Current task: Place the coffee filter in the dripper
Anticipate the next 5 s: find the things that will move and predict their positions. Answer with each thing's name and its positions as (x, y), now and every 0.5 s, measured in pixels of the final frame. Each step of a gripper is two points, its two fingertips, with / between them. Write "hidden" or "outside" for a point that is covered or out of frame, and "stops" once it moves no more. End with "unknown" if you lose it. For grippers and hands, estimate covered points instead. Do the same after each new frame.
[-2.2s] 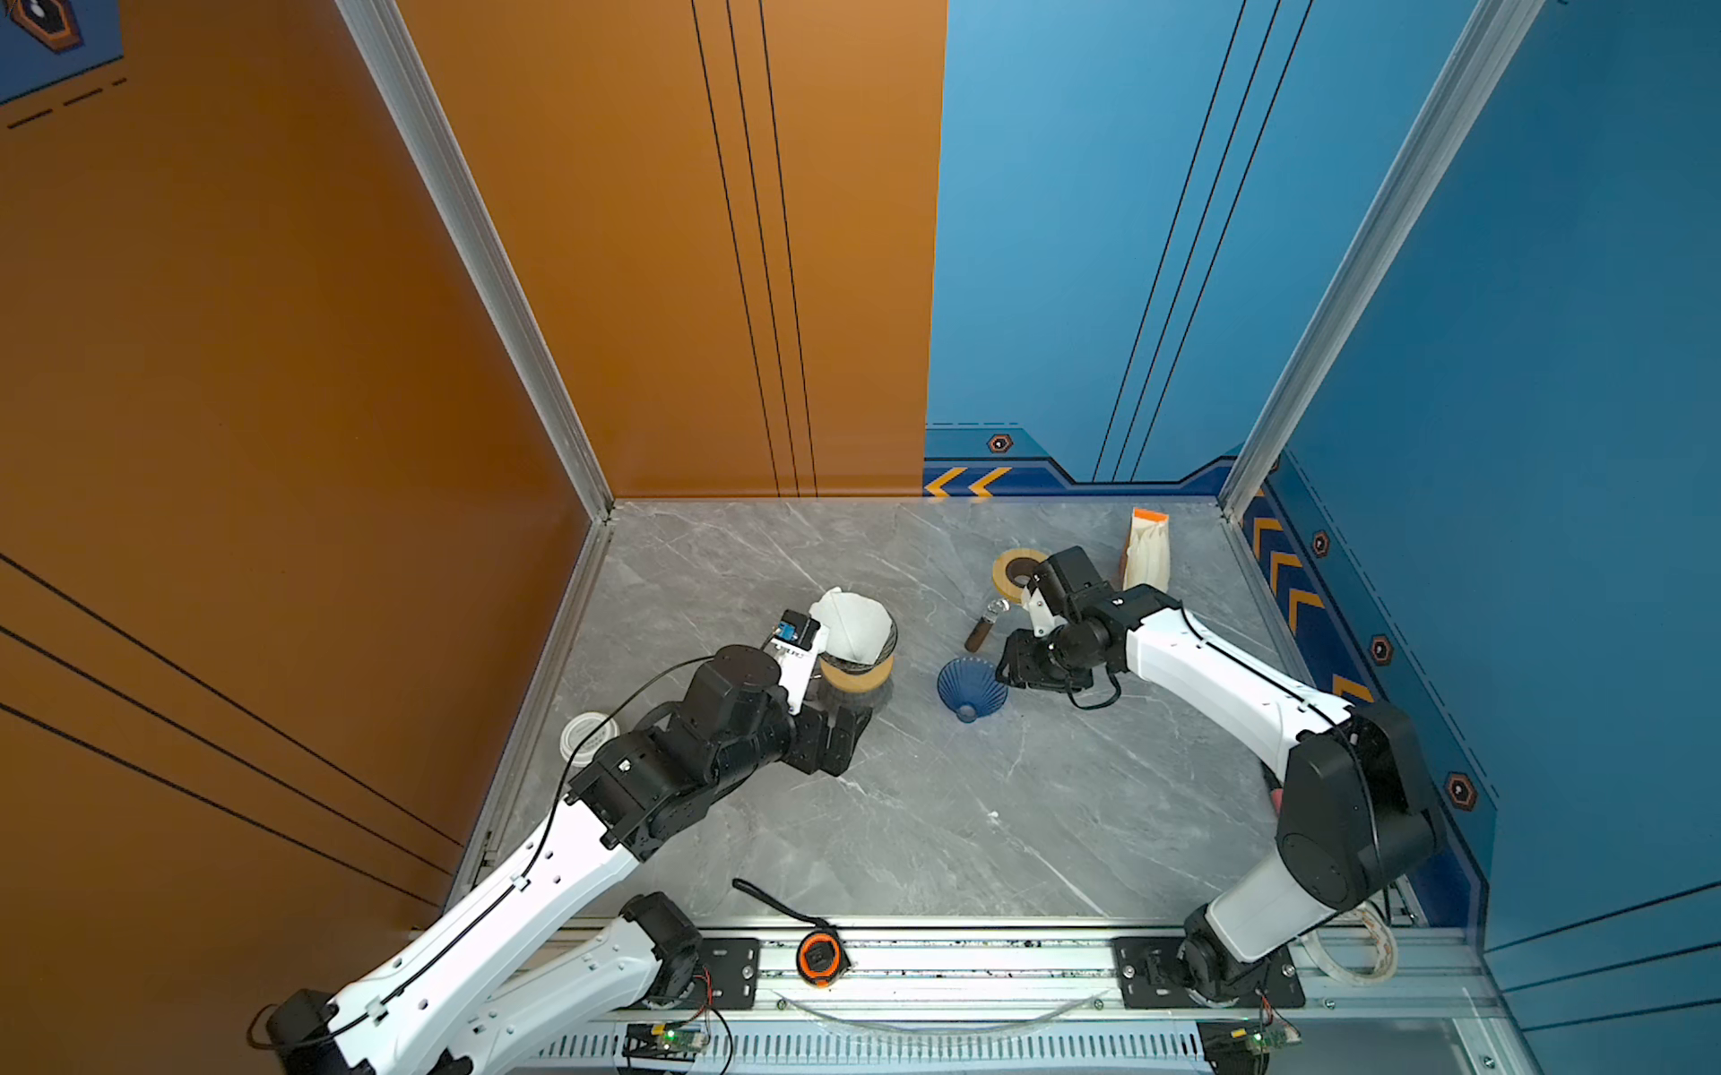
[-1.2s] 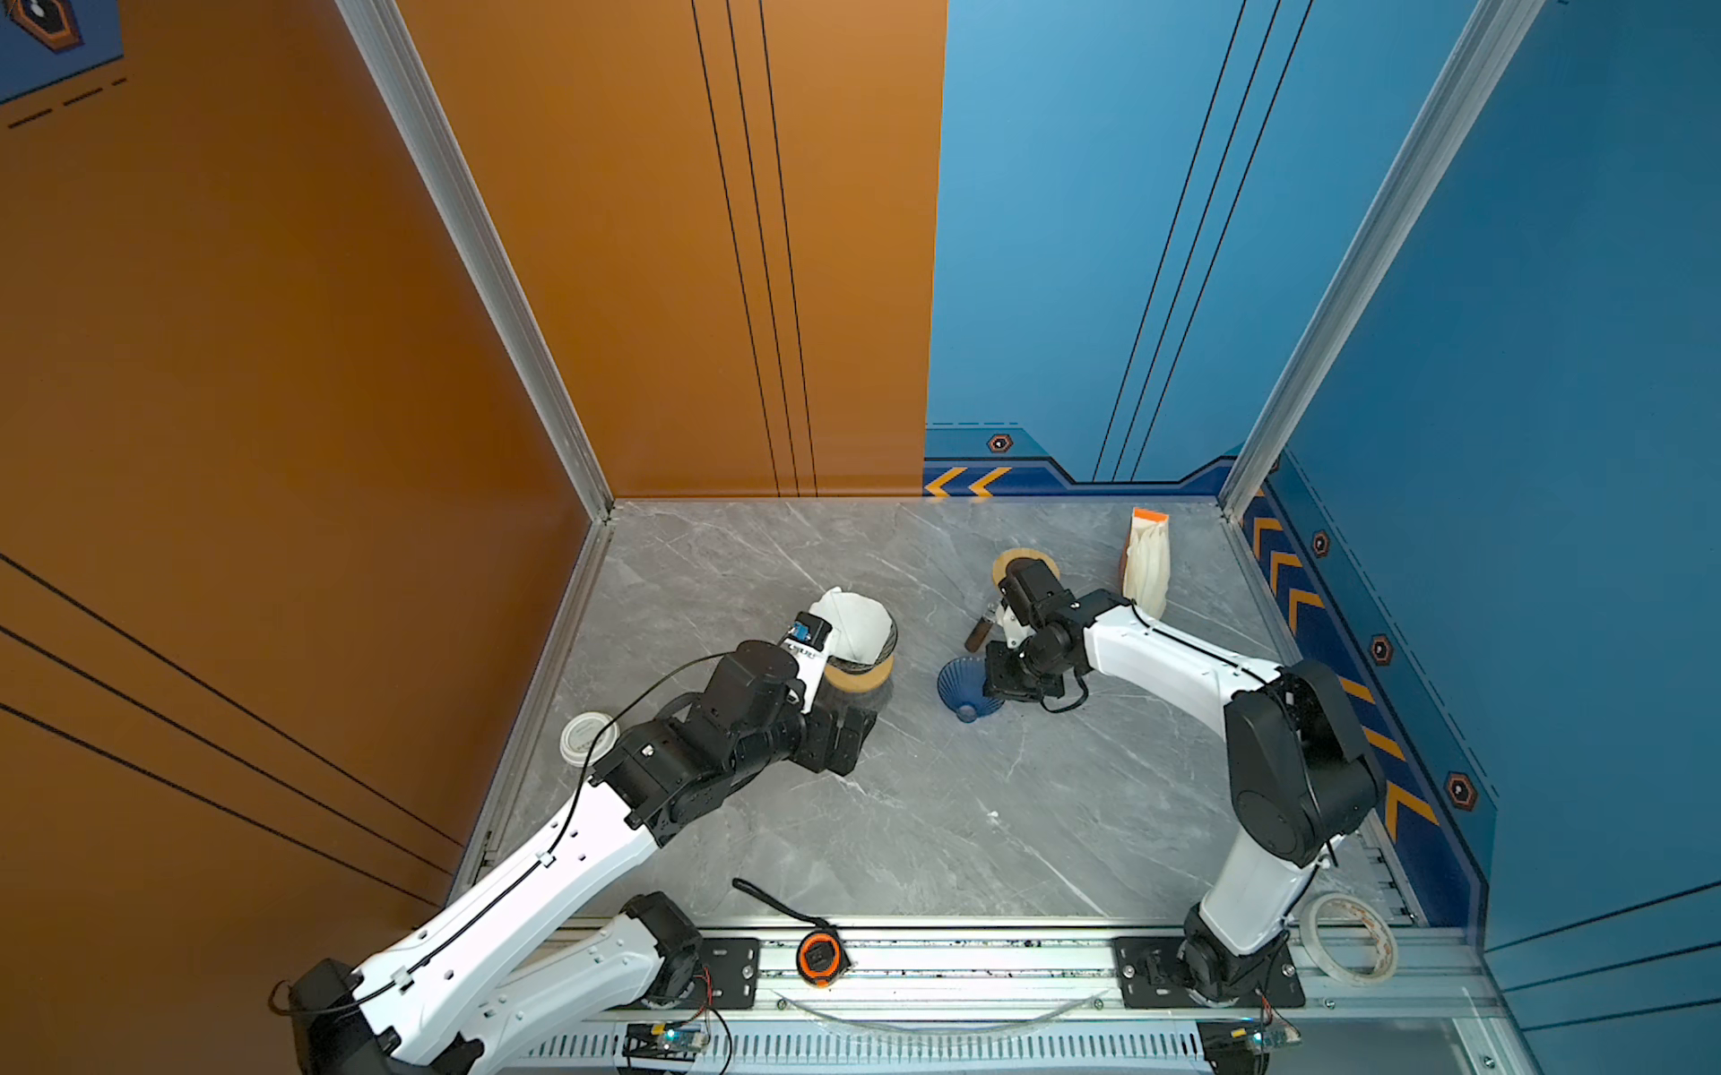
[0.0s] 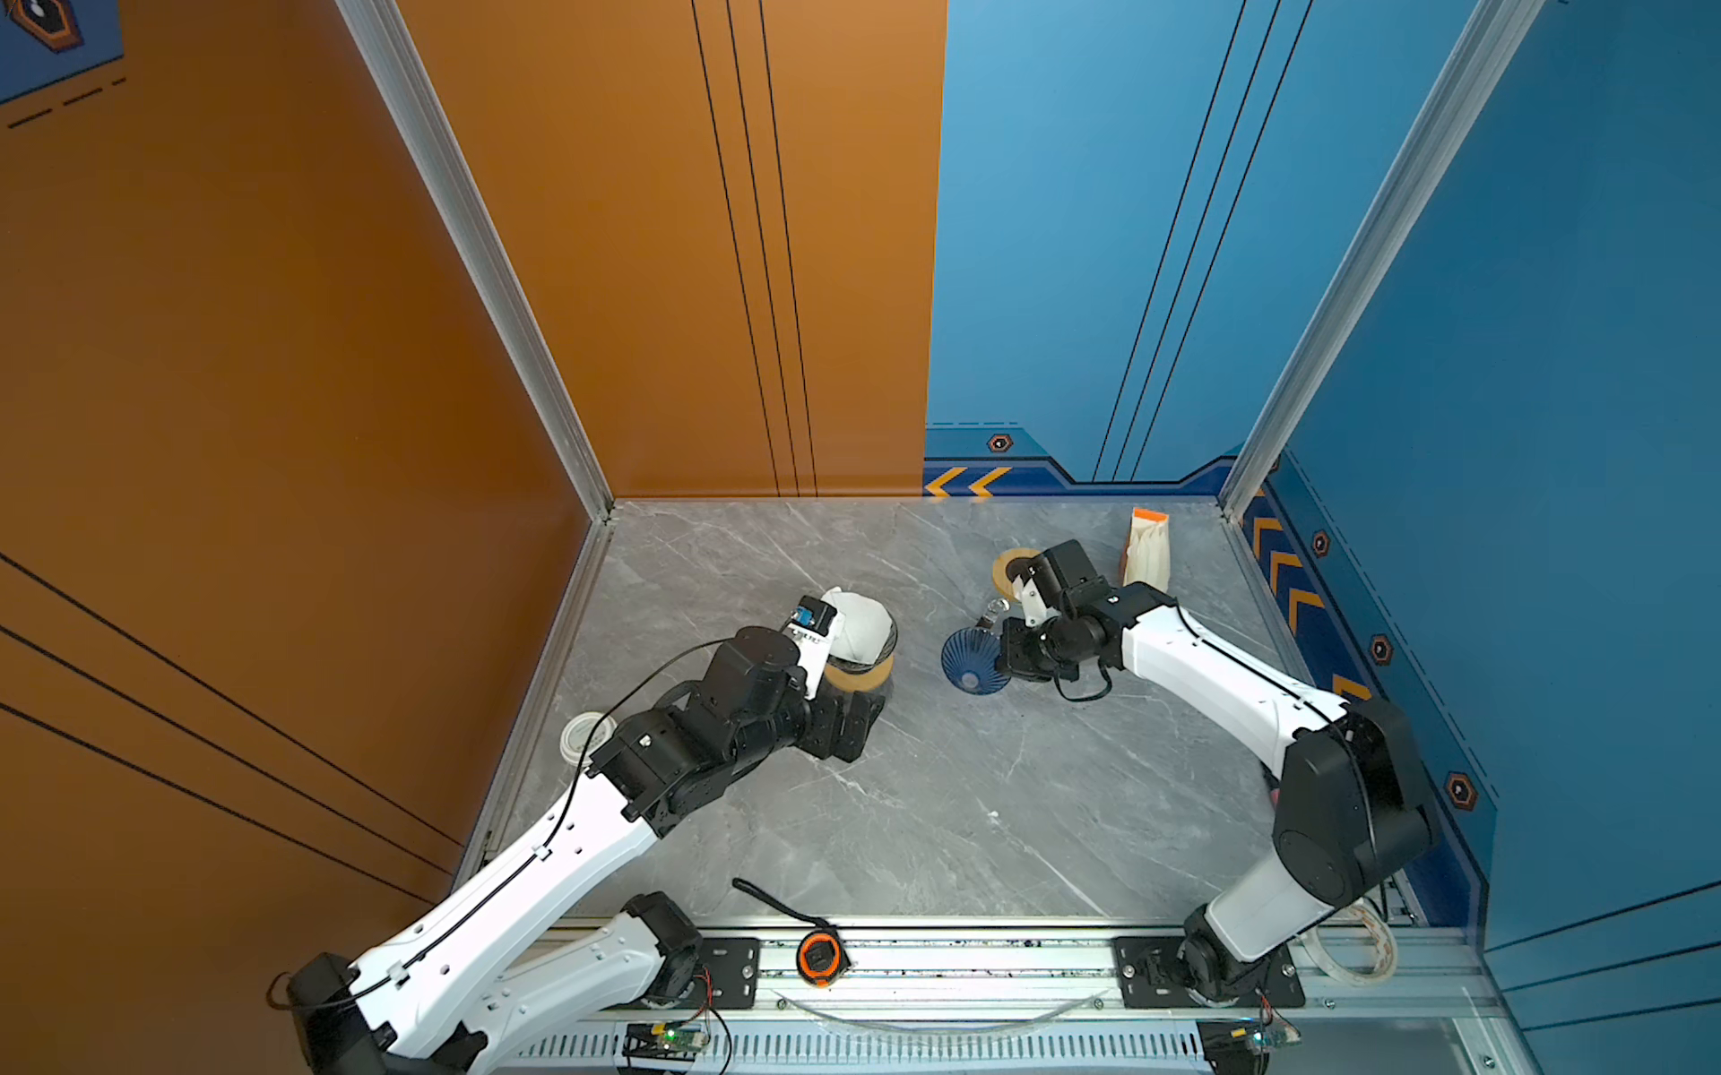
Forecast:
blue ribbed cone dripper: (976, 661) (1014, 599) (1028, 567) (1034, 554) (1034, 555) (1036, 564) (1036, 575) (1032, 591) (1030, 602) stops
glass server with wooden collar and handle: (1011, 597) (1011, 597) (1013, 597) (1014, 597) (1015, 597) (1020, 600) (1023, 608) (1020, 624) stops
robot's left gripper: (821, 674)/(885, 702) (835, 646)/(900, 676) (853, 632)/(917, 661) (867, 614)/(929, 642) (871, 615)/(933, 643) (871, 615)/(933, 643) (868, 612)/(929, 640) (871, 611)/(932, 639) (910, 591)/(970, 620) (952, 580)/(1016, 603) (976, 584)/(1022, 594)
robot's right gripper: (1000, 666)/(1001, 666) (1035, 608)/(1036, 609) (1065, 560)/(1066, 561) (1058, 560)/(1059, 560) (1059, 567)/(1060, 567) (1059, 569)/(1060, 569) (1065, 585)/(1066, 586) (1059, 599)/(1060, 599) (1051, 617)/(1056, 619) (1052, 603)/(1070, 610) (1060, 600)/(1078, 605)

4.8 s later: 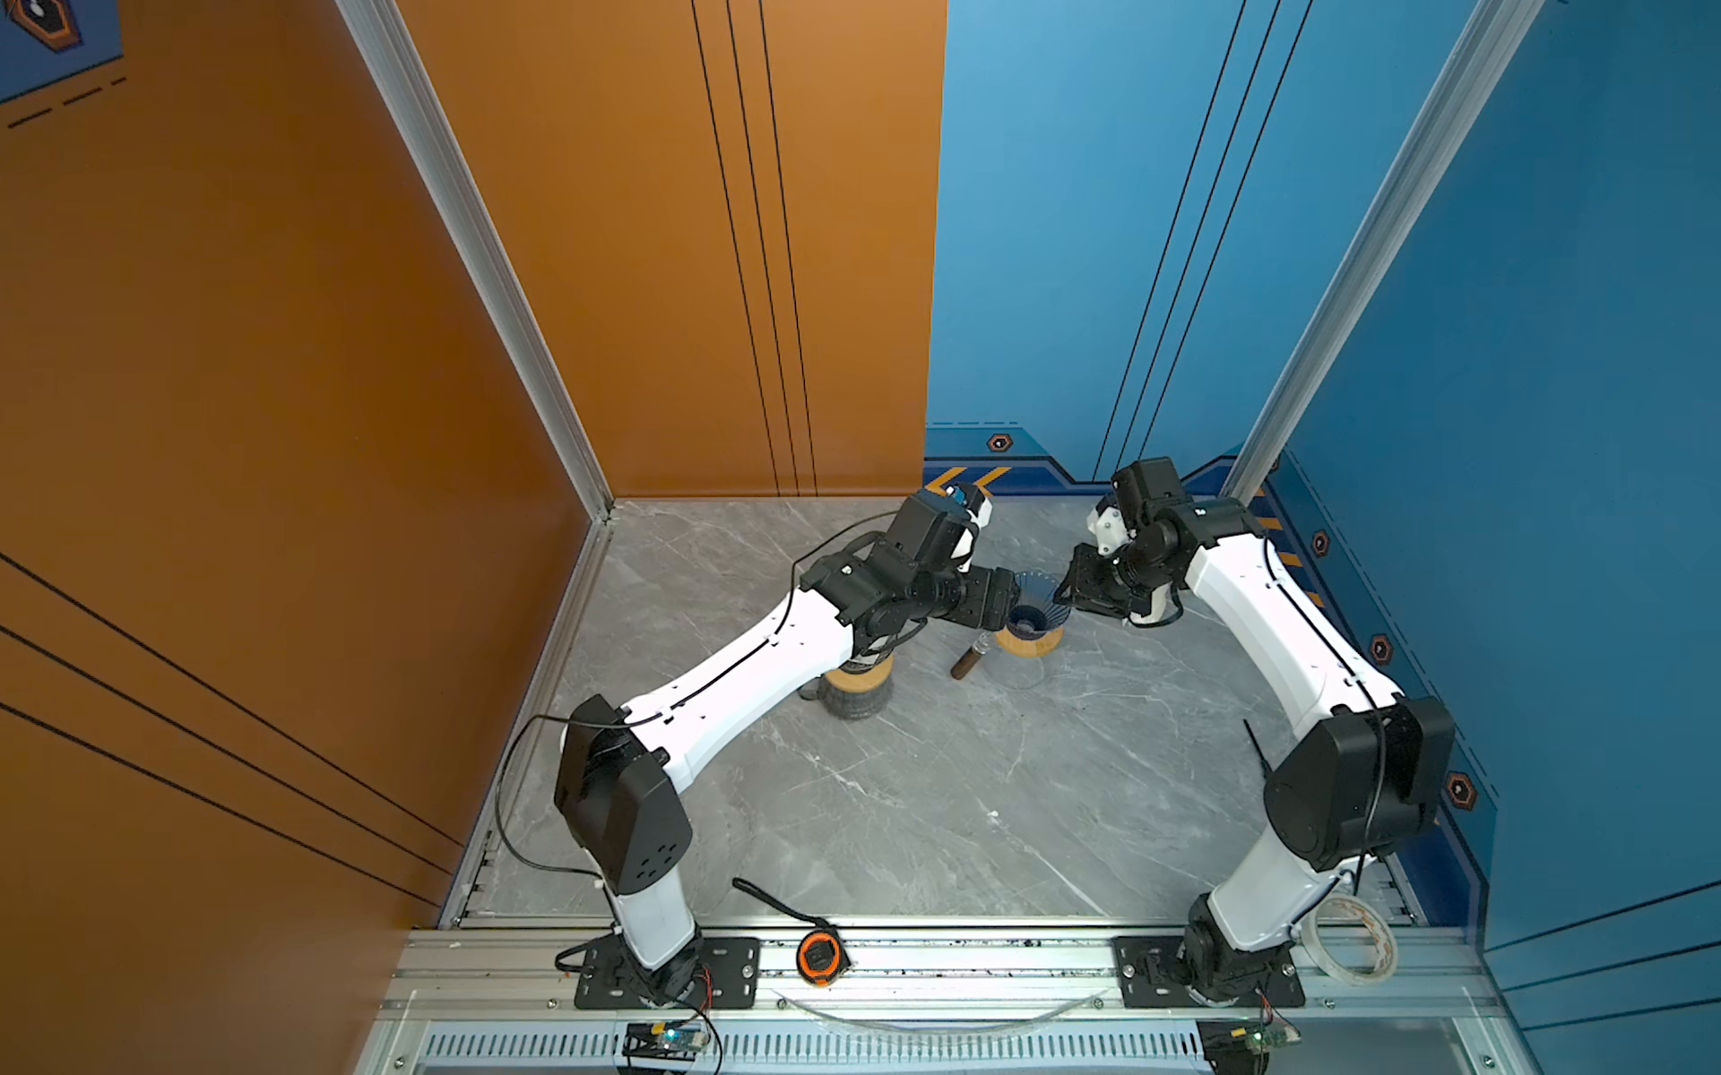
robot's left gripper: (966, 579)/(1020, 593) (989, 591)/(1023, 597) (998, 597)/(1022, 600) (997, 602)/(1016, 605) (999, 594)/(1018, 596) (1001, 592)/(1015, 593) (1001, 588)/(1009, 589) stops

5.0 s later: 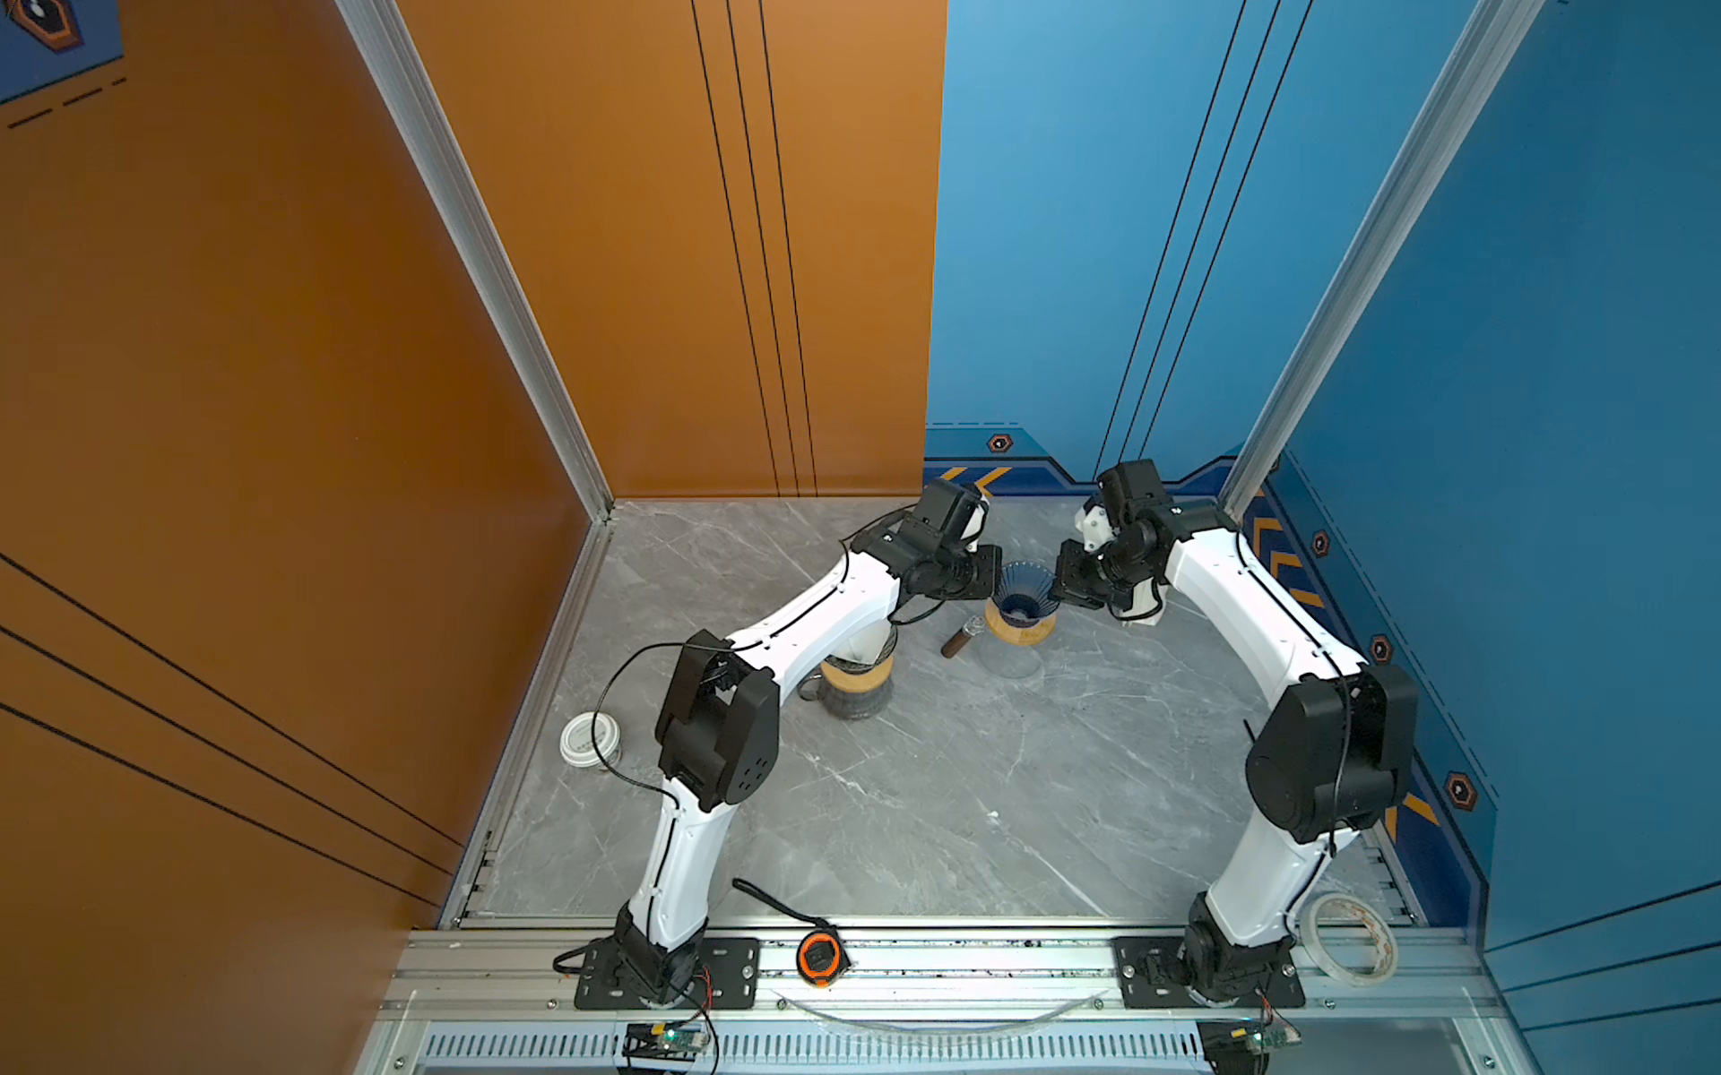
robot's left gripper: (1001, 577)/(1002, 577) (1001, 577)/(1002, 576) (1001, 575)/(1003, 575) (1002, 577)/(1005, 577) (997, 587)/(1009, 586) (991, 587)/(1012, 586) (990, 568)/(1030, 571) (980, 559)/(1042, 575) (948, 582)/(1009, 606) stops
robot's right gripper: (1054, 597)/(1055, 597) (1054, 598)/(1055, 598) (1053, 598)/(1054, 598) (1049, 598)/(1053, 599) (1046, 588)/(1060, 593) (1050, 572)/(1075, 581) (1093, 565)/(1120, 573) (1156, 600)/(1181, 606) (1187, 606)/(1204, 612) (1173, 604)/(1185, 610) (1166, 599)/(1174, 603)

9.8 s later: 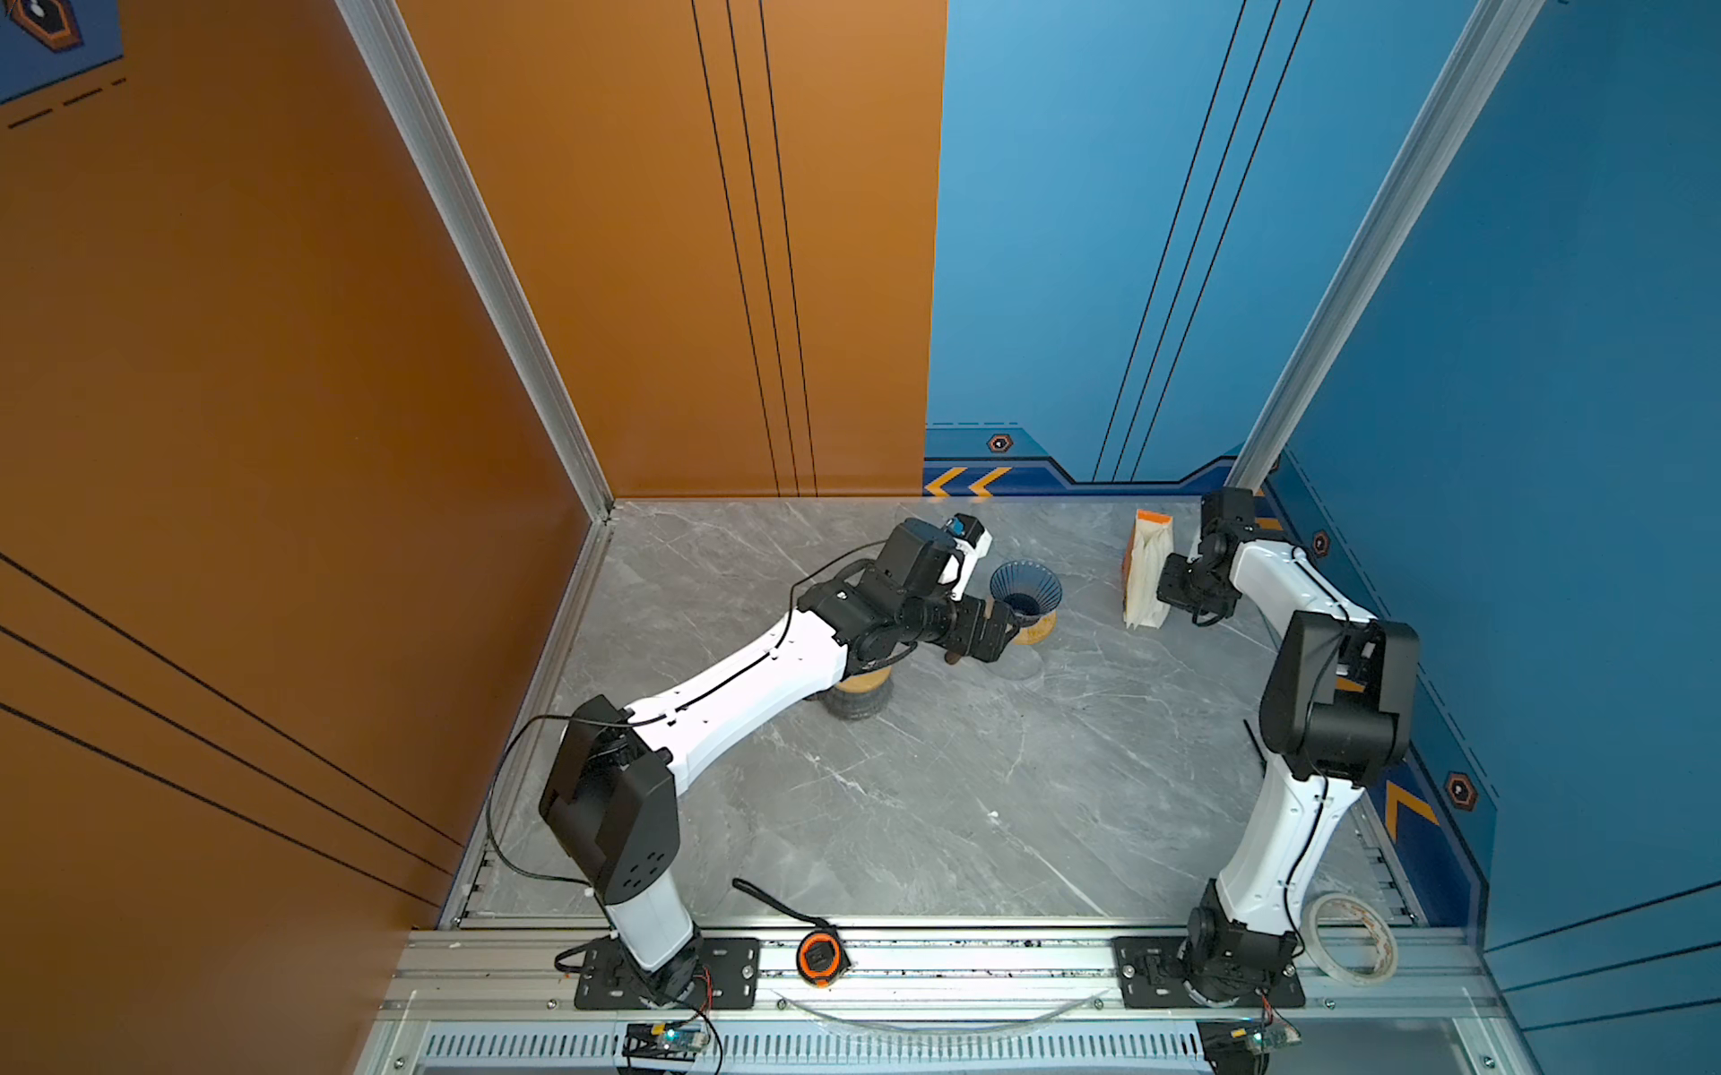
robot's right gripper: (1175, 599)/(1179, 600) (1174, 570)/(1183, 573) (1150, 560)/(1159, 563) (1140, 576)/(1148, 578) (1141, 581)/(1144, 582) (1144, 580)/(1145, 581) (1150, 575)/(1151, 575) (1144, 581)/(1154, 584) (1145, 576)/(1159, 580) (1128, 587)/(1142, 590) (1130, 597)/(1135, 599)

